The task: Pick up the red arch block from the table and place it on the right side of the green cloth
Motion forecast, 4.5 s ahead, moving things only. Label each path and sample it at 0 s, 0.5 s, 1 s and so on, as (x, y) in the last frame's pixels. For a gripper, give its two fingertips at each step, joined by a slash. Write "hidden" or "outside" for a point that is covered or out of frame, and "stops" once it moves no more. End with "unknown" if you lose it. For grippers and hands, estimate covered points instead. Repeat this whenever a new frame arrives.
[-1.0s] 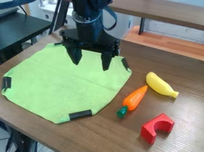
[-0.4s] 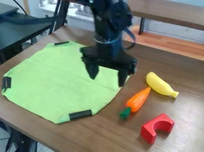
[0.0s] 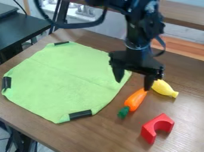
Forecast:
red arch block: (157, 128) (157, 128) (157, 128) (156, 129) (150, 119) (138, 92) (126, 65) (117, 64) (114, 65) (112, 65)
black robot gripper: (119, 83)/(146, 91) (137, 93)/(166, 104) (148, 107)/(176, 120) (146, 119)/(166, 129) (141, 117)/(154, 122) (129, 93)/(141, 93) (118, 69)/(128, 68) (108, 66)/(119, 66) (102, 63)/(117, 62) (96, 59)/(116, 59)

